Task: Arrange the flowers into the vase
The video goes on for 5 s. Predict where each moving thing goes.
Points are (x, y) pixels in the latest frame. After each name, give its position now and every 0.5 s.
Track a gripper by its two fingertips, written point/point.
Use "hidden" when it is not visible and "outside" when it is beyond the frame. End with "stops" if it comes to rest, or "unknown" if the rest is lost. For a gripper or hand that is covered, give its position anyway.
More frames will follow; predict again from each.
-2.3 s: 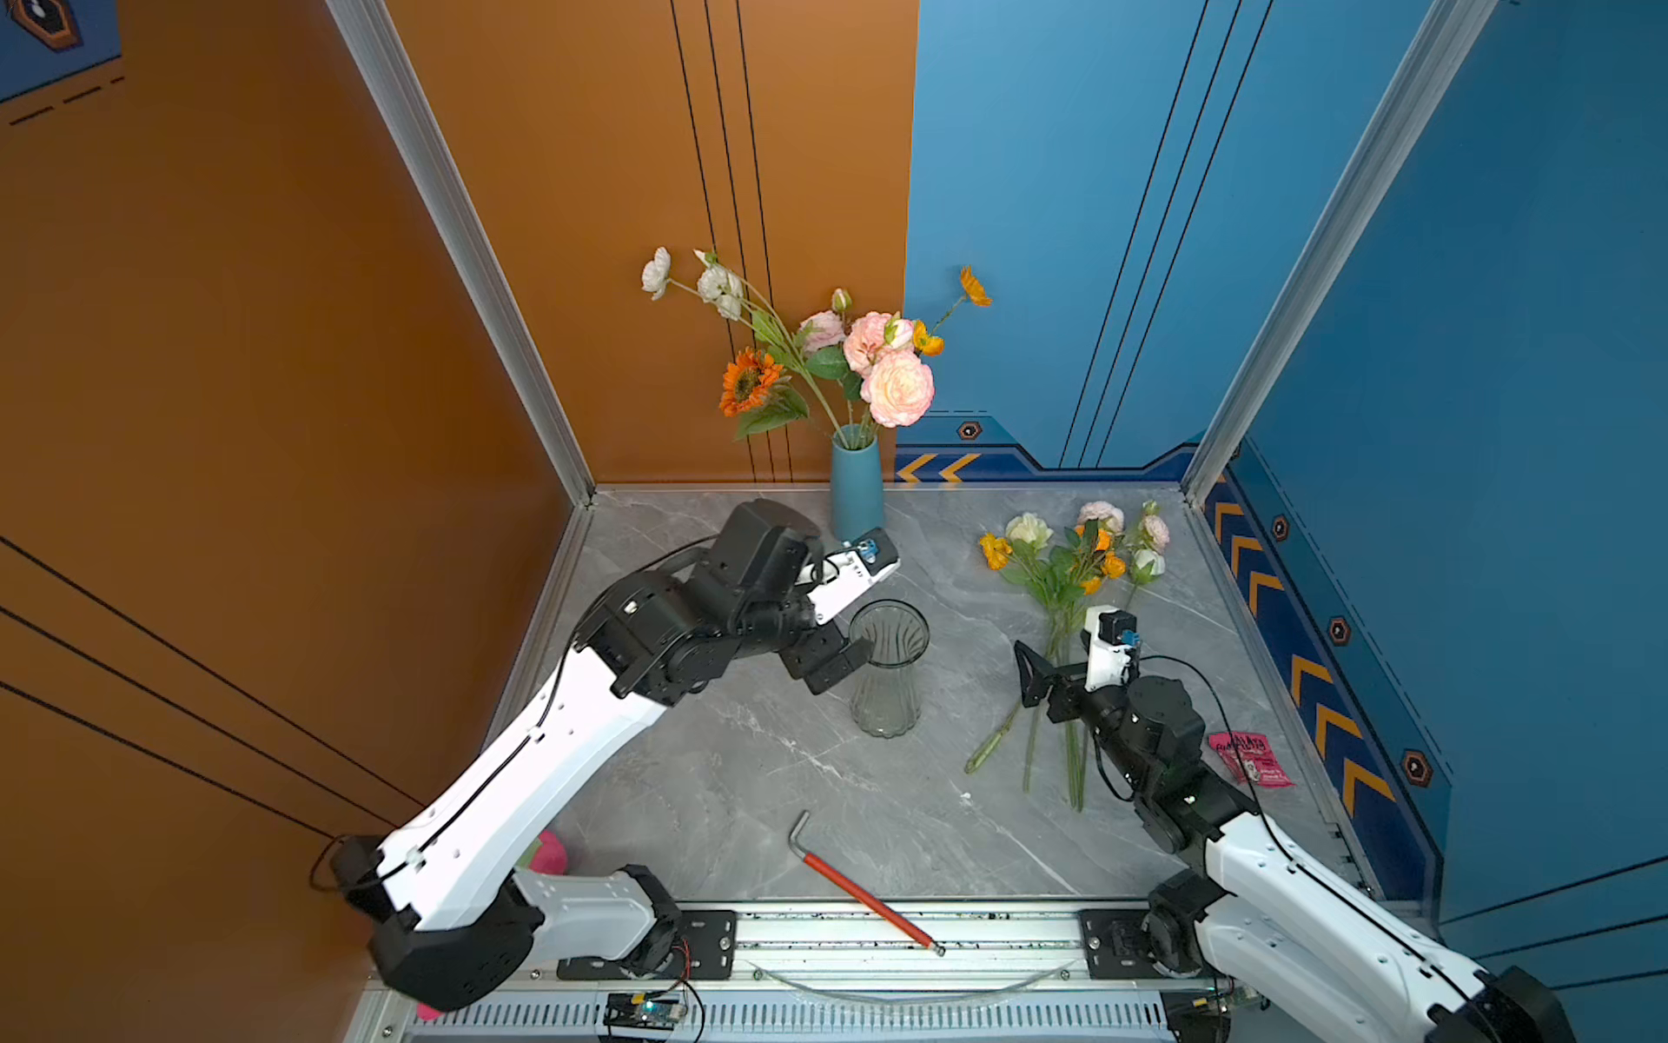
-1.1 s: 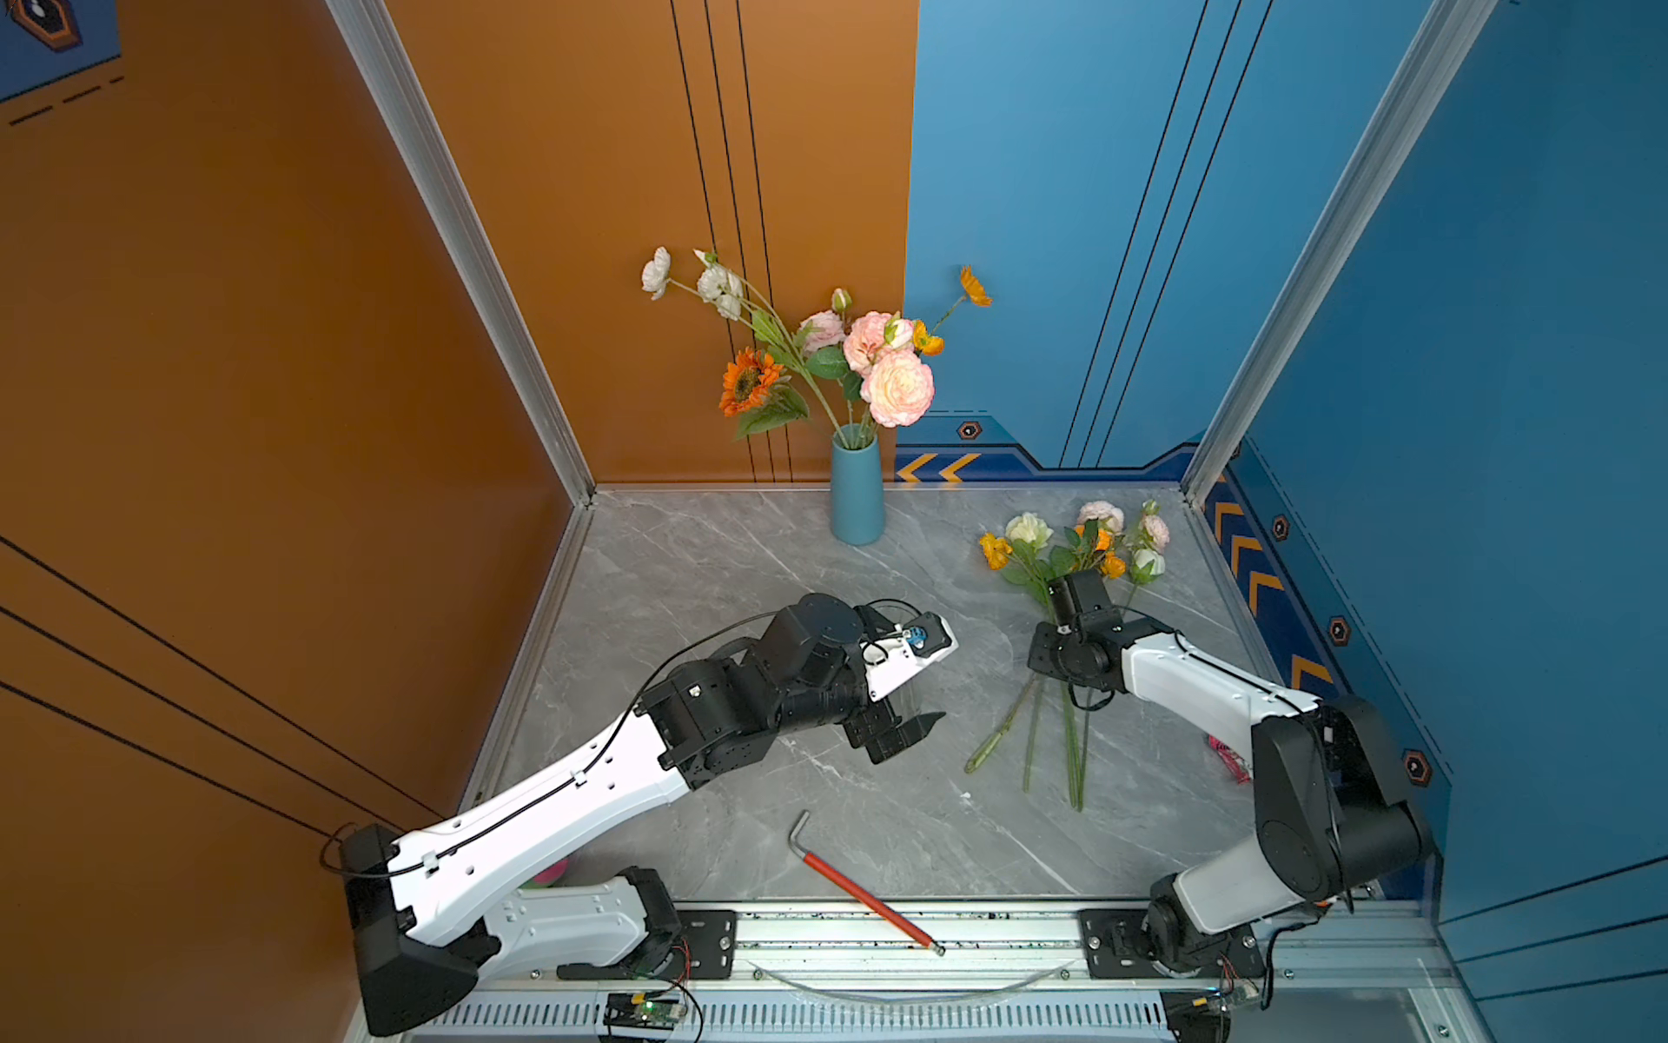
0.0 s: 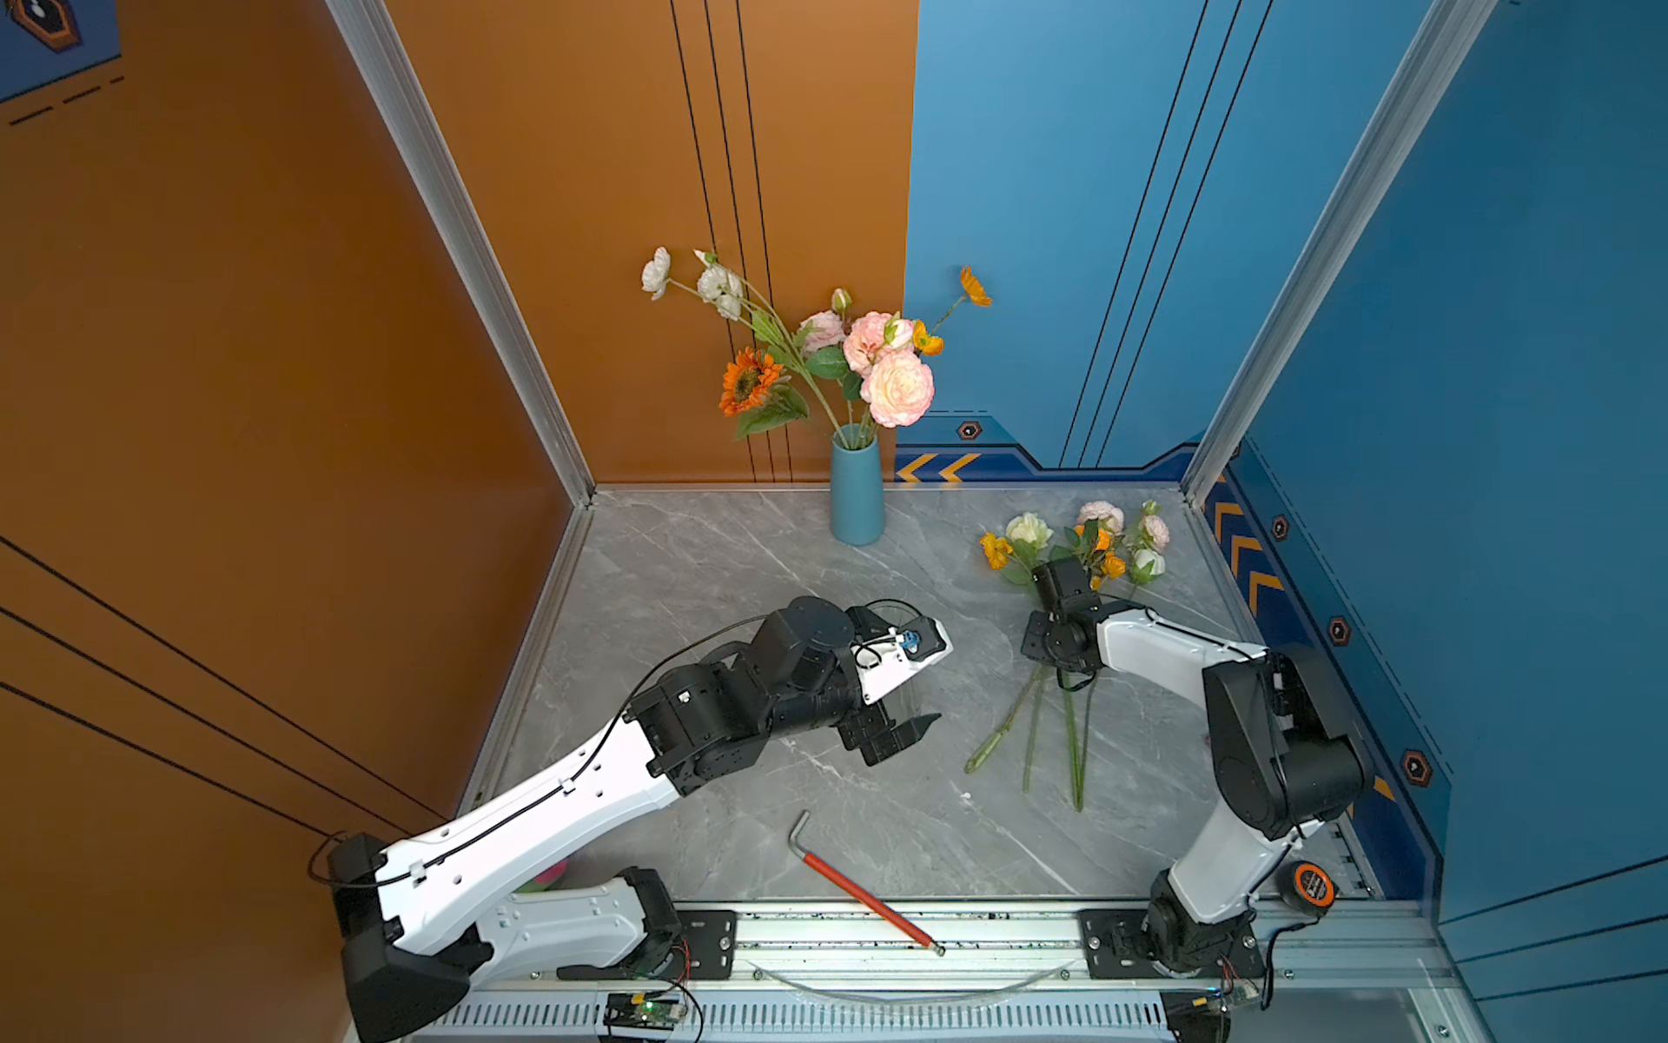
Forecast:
pink peony stem: (1095, 605) (1095, 605) (1095, 601) (1103, 558) (1135, 427) (973, 227) (869, 228) (836, 337) (841, 408) (849, 451) (863, 448)
robot's left gripper: (900, 635)/(936, 716) (902, 638)/(937, 719) (903, 638)/(938, 720) (895, 636)/(930, 720) (867, 623)/(904, 708) (802, 633)/(848, 704) stops
robot's right gripper: (1042, 645)/(1055, 649) (1043, 647)/(1052, 650) (1047, 640)/(1051, 641) (1056, 618)/(1060, 620) (1073, 571)/(1077, 571) (929, 525)/(934, 522) (853, 507)/(859, 503) (840, 558)/(844, 555) (853, 595)/(857, 593) (848, 608)/(858, 602) (851, 611)/(880, 596)

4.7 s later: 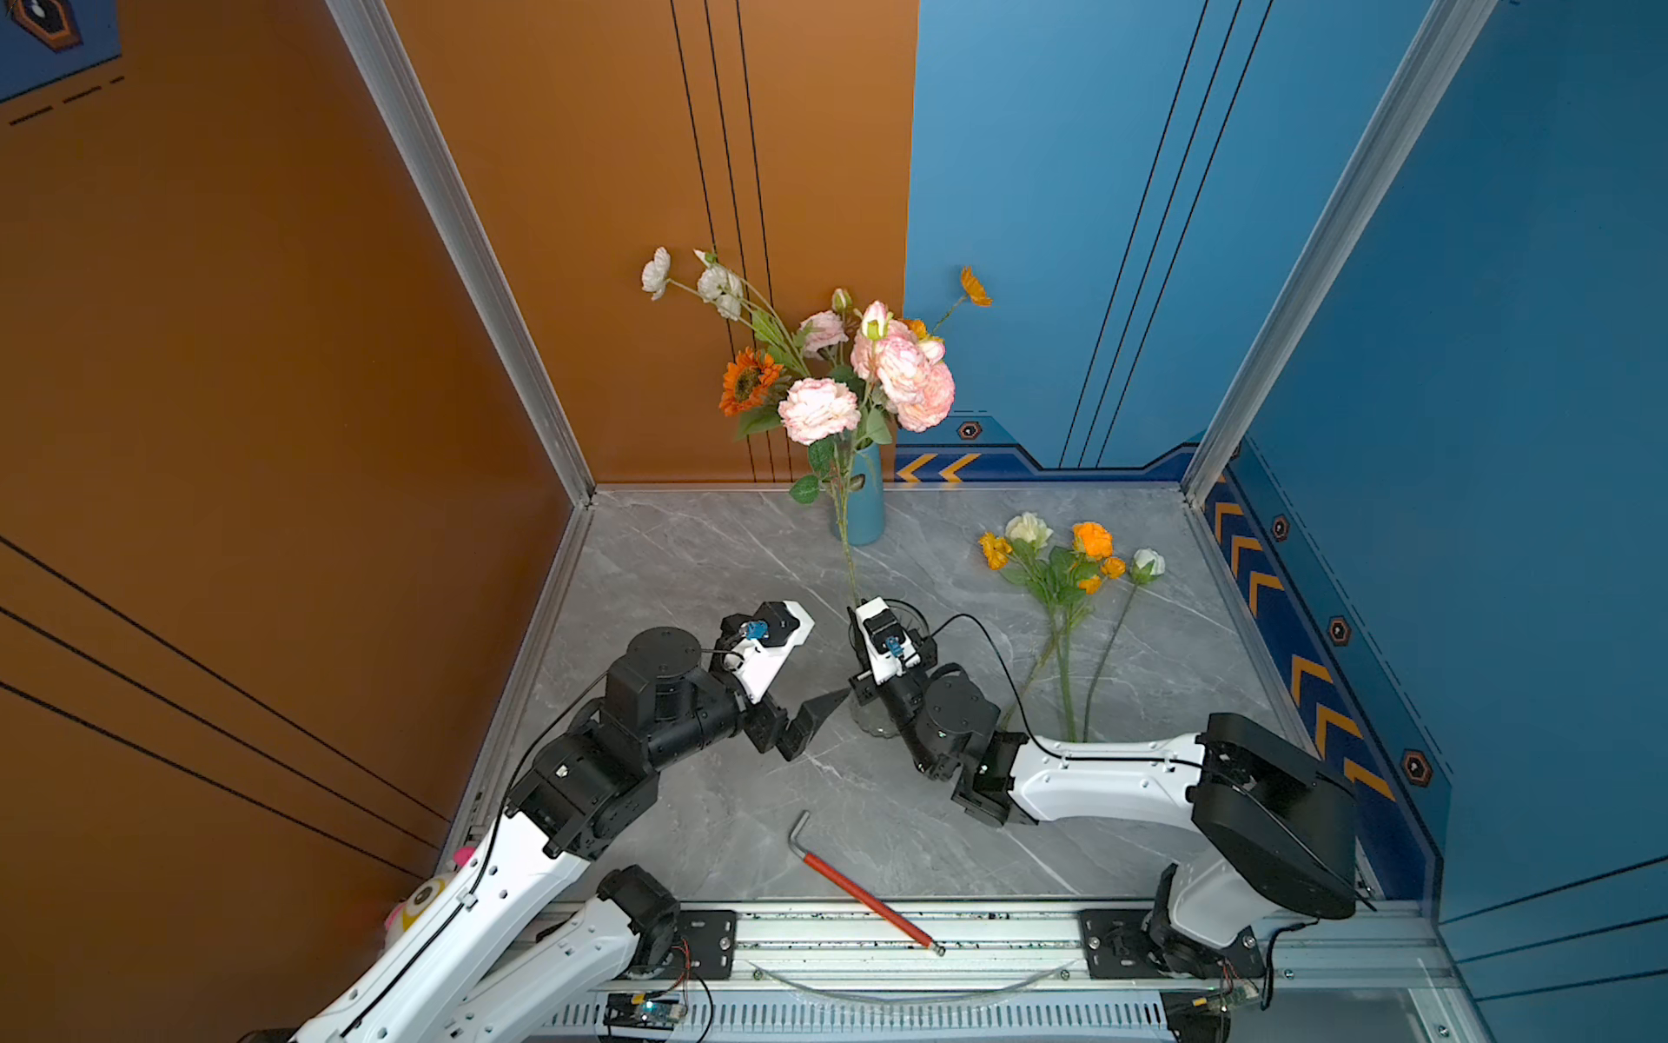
white rose: (1050, 610) (1050, 610) (1050, 610) (1050, 610) (1050, 610) (1050, 609) (1050, 607) (1050, 605) (1051, 589) (1053, 562) (1048, 459)
robot's left gripper: (794, 627)/(847, 690) (802, 631)/(852, 695) (907, 631)/(943, 710) (942, 680)/(968, 758) (940, 681)/(966, 760) (940, 681)/(967, 761) (943, 685)/(968, 765) (946, 690)/(971, 771) (946, 694)/(971, 775) (935, 679)/(962, 760) (866, 626)/(906, 709)
robot's right gripper: (849, 609)/(863, 602) (873, 610)/(915, 590) (1082, 612)/(1125, 622) (1070, 661)/(1092, 665) (1055, 669)/(1074, 671) (1053, 669)/(1069, 670) (1058, 666)/(1068, 667) (1060, 660)/(1064, 660) (1063, 645)/(1066, 645) (1061, 621)/(1063, 622) (1055, 575)/(1057, 576)

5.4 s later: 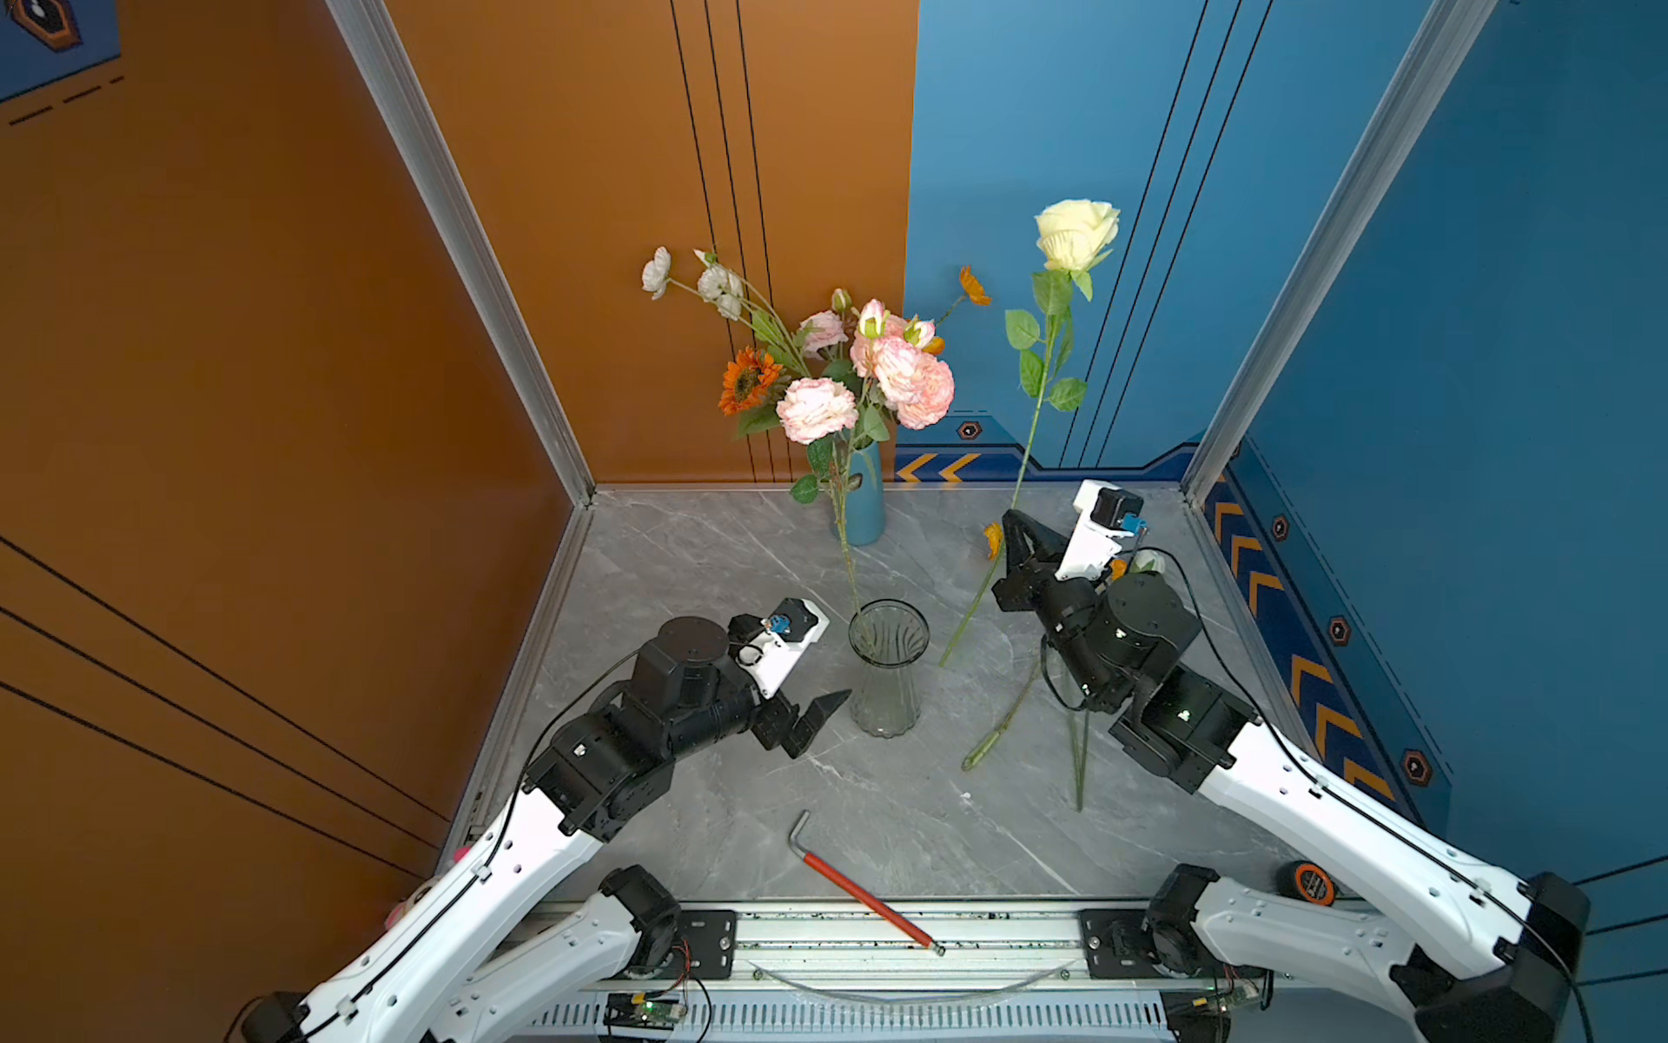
white rose: (1042, 365) (1011, 351) (967, 429) (945, 467) (949, 496) (969, 514) stops
robot's left gripper: (795, 633)/(848, 694) (791, 615)/(847, 671) (792, 616)/(847, 671) (795, 616)/(849, 672) (796, 617)/(850, 672) (797, 617)/(851, 673) (803, 620)/(854, 676) (907, 669)/(937, 749) (901, 691)/(925, 772) stops
robot's right gripper: (1009, 515)/(1012, 515) (967, 506)/(971, 506) (932, 563)/(935, 563) (907, 595)/(910, 595) (904, 610)/(911, 610) (898, 608)/(926, 607) (960, 620)/(1011, 622) (1095, 666)/(1140, 690) (1069, 672)/(1093, 679) (1060, 676)/(1082, 682) (1065, 674)/(1075, 677)

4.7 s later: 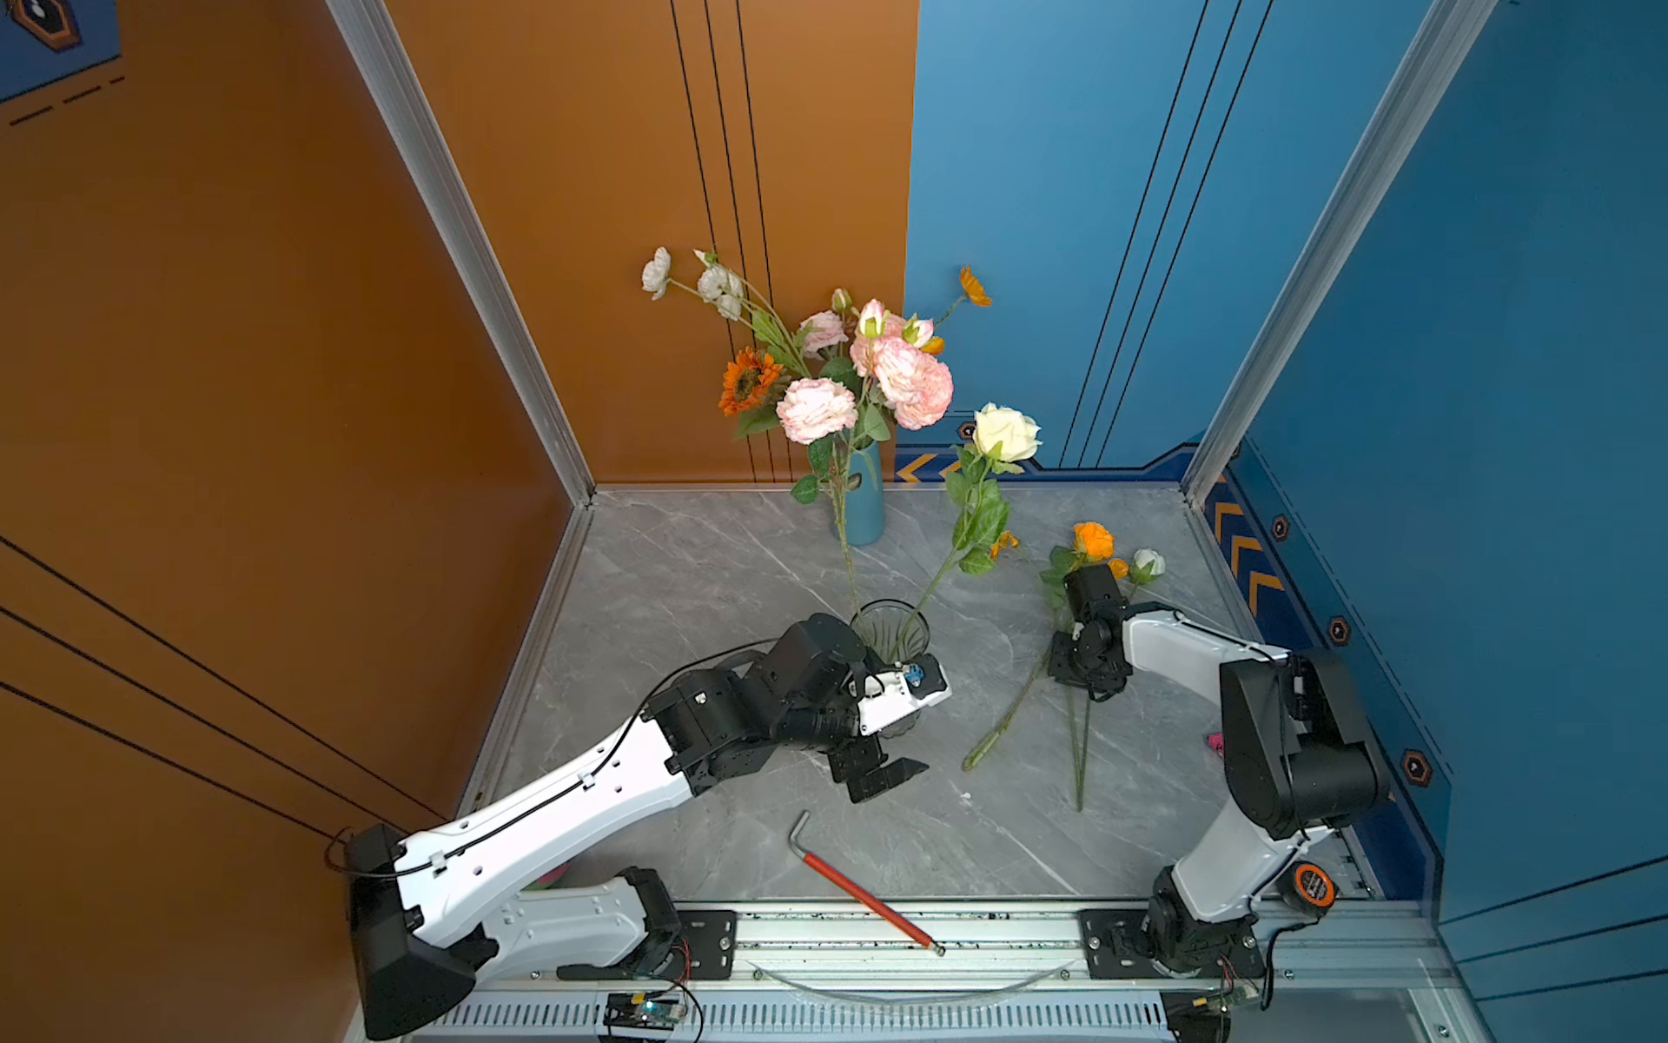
yellow-orange rose: (1076, 615) (1082, 618) (1096, 593) (1111, 559) (1126, 485) (1116, 356) (994, 308) (890, 427) (888, 474) (886, 508) (898, 560)
robot's left gripper: (897, 685)/(922, 767) (894, 682)/(920, 764) (884, 672)/(913, 754) (871, 657)/(904, 737) (846, 642)/(885, 721) (819, 646)/(865, 712) (808, 631)/(856, 692) stops
robot's right gripper: (1061, 674)/(1078, 678) (1066, 675)/(1068, 676) (1072, 649)/(1075, 650) (1090, 635)/(1093, 636) (1091, 583)/(1094, 584) (1058, 532)/(1061, 531) (933, 508)/(936, 507) (869, 577)/(872, 576) (866, 609)/(869, 607) (863, 622)/(866, 621) (863, 636)/(875, 631)

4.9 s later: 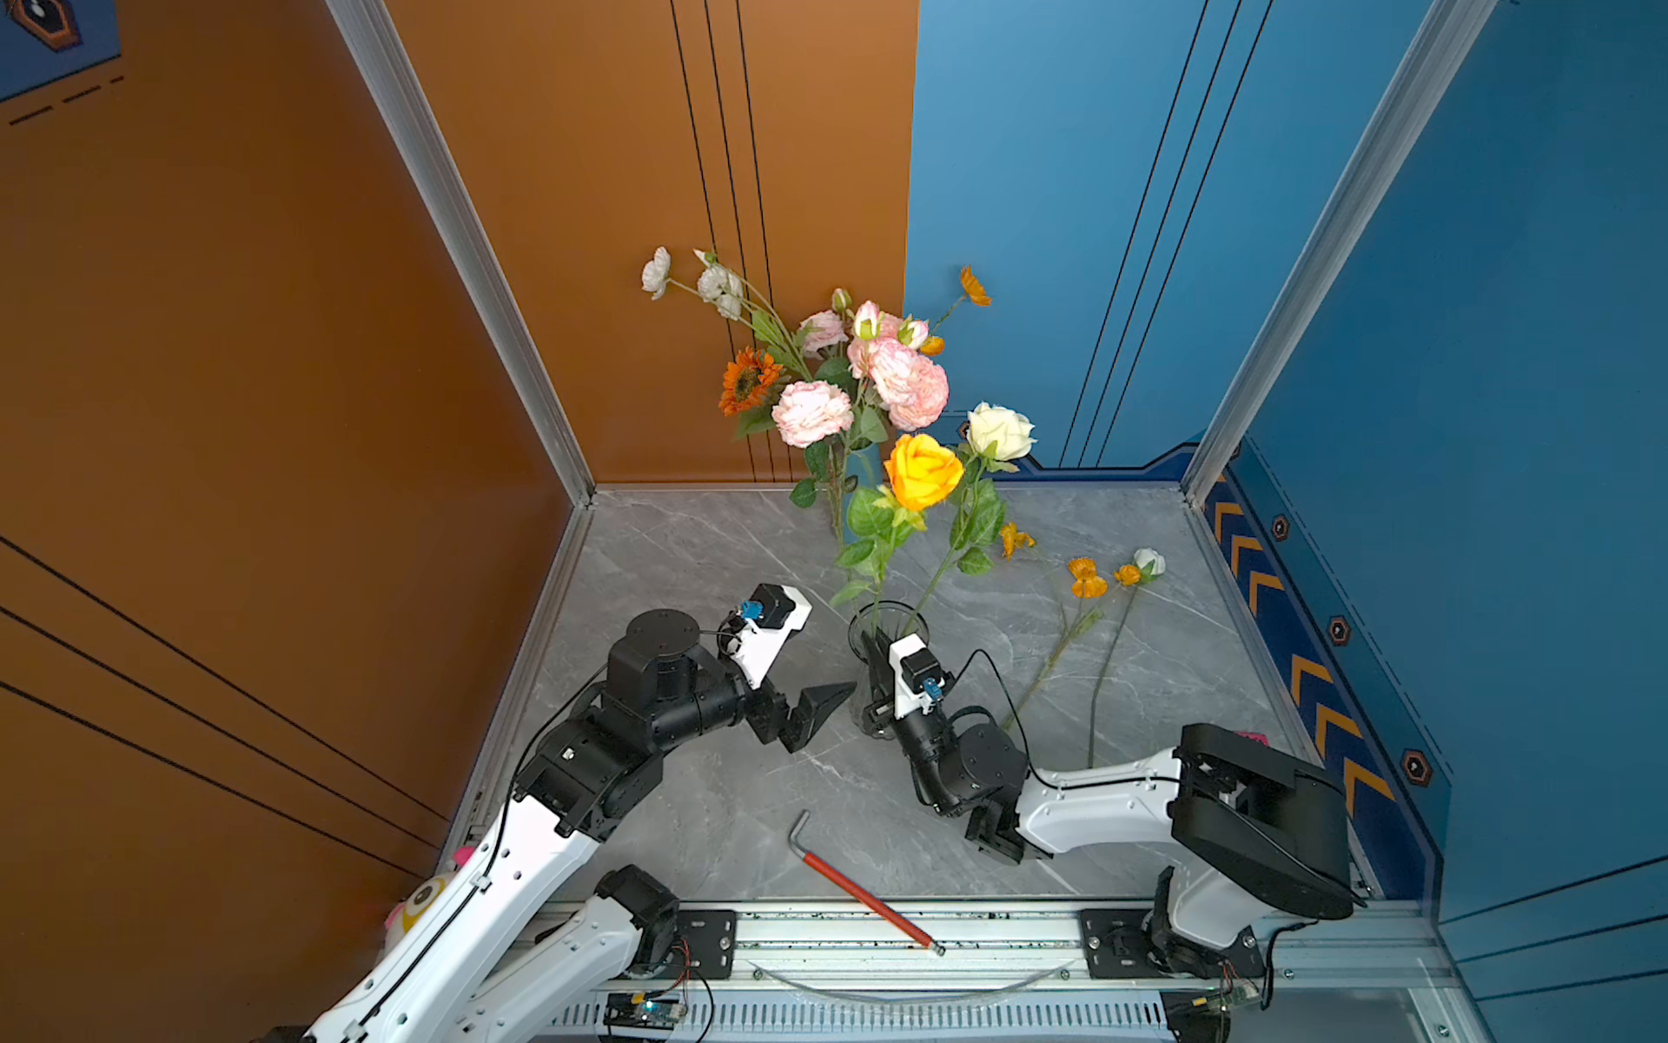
yellow-orange rose: (894, 540) (917, 643) (936, 678) (913, 694) stops
orange poppy stem: (1058, 623) (1058, 623) (1058, 623) (1058, 623) (1058, 623) (1058, 623) (1058, 623) (1054, 623) (1052, 607) (1077, 565) (1098, 490)
robot's left gripper: (804, 627)/(853, 686) (804, 627)/(852, 686) (803, 626)/(851, 684) (807, 627)/(855, 685) (827, 640)/(871, 693) (825, 643)/(870, 697) (824, 643)/(869, 697) (825, 644)/(870, 699) (844, 663)/(883, 723) (866, 692)/(897, 761) (853, 681)/(886, 754)
robot's right gripper: (863, 634)/(874, 630) (856, 646)/(889, 632) (864, 670)/(928, 639) (931, 708)/(1002, 671) (1097, 668)/(1155, 696) (1041, 667)/(1072, 687) (1031, 663)/(1050, 679) (1028, 667)/(1039, 677) (1030, 670)/(1033, 672) (1050, 622)/(1053, 624) (1100, 599)/(1104, 601)

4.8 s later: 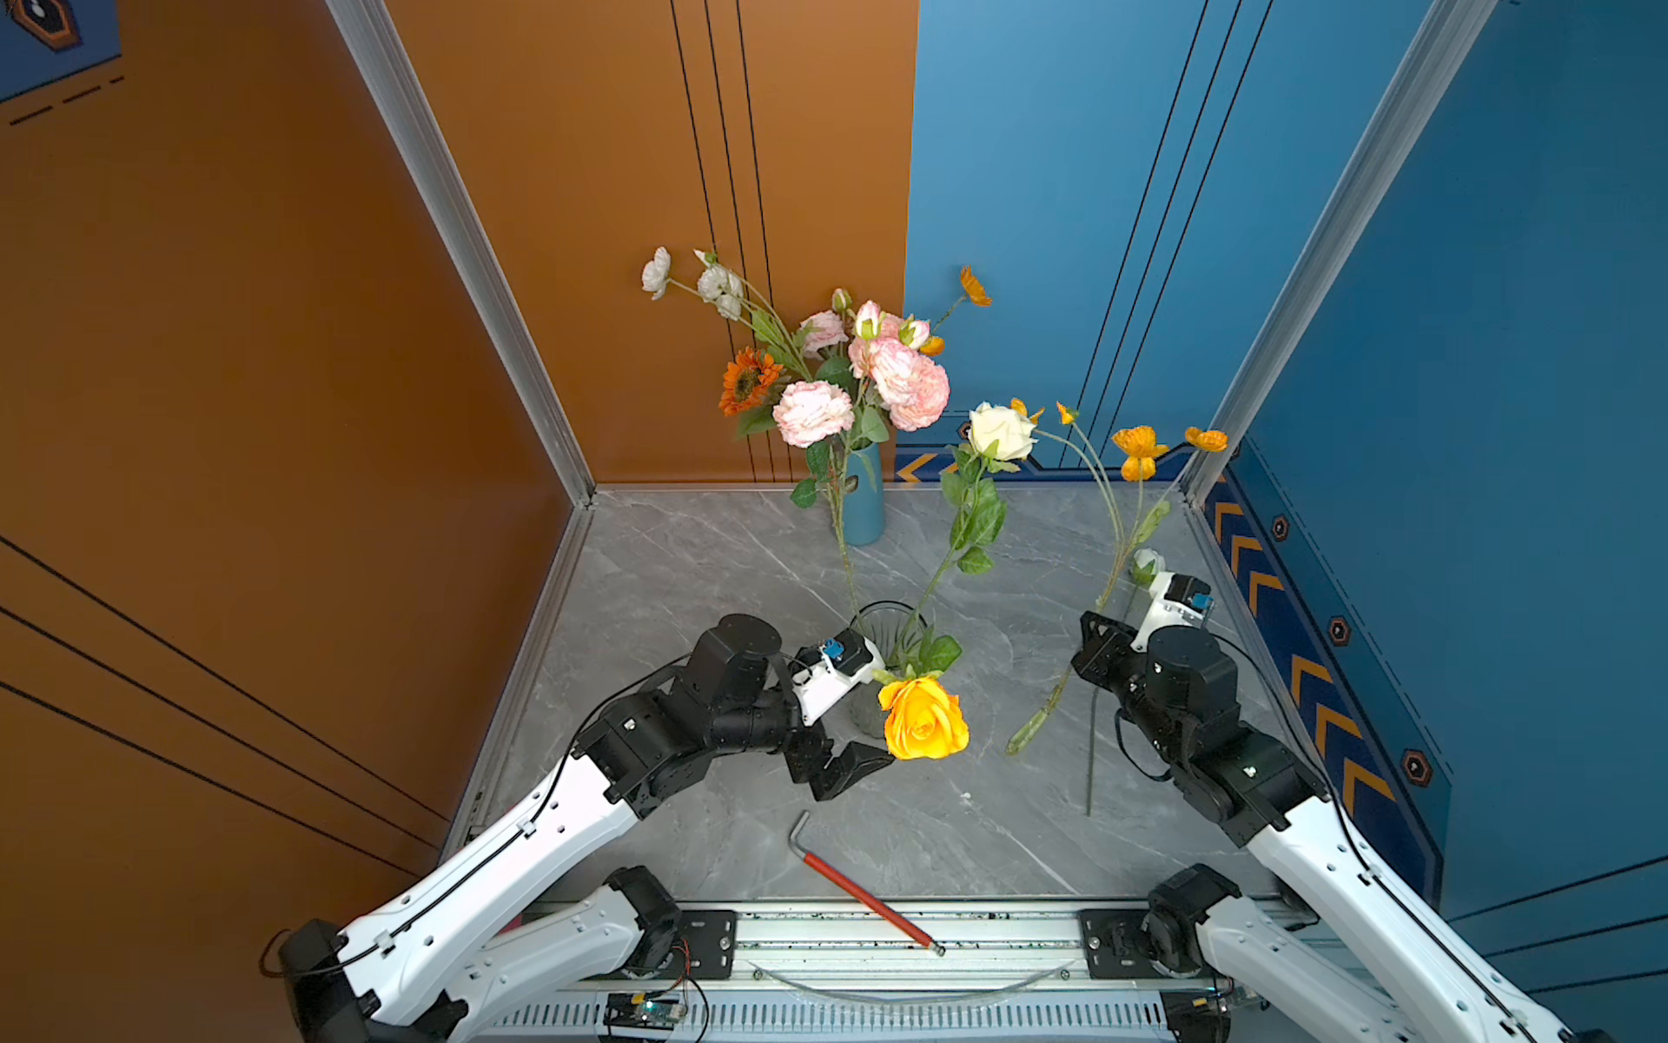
yellow-orange rose: (920, 699) (920, 699) (920, 699) (899, 705) (884, 706) (881, 701) (873, 700) (826, 691) (879, 709) stops
orange poppy stem: (1113, 532) (1082, 443) (993, 378) (918, 446) (889, 491) (883, 519) (863, 560) (841, 592) (819, 609) (807, 621) (803, 621)
robot's left gripper: (860, 688)/(892, 759) (844, 671)/(879, 743) (820, 641)/(863, 705) (824, 639)/(866, 703) (824, 639)/(866, 704) (826, 640)/(867, 704) (826, 640)/(868, 704) (827, 640)/(868, 704) (823, 658)/(862, 724) (820, 699)/(854, 771) (821, 724)/(859, 807)
robot's right gripper: (1085, 616)/(1089, 618) (1070, 557)/(1075, 558) (989, 510)/(995, 509) (927, 549)/(932, 548) (919, 576)/(924, 575) (901, 596)/(909, 594) (889, 610)/(909, 605) (888, 619)/(941, 608) (926, 608)/(984, 598) (1022, 622)/(1079, 631) (1108, 665)/(1154, 693)

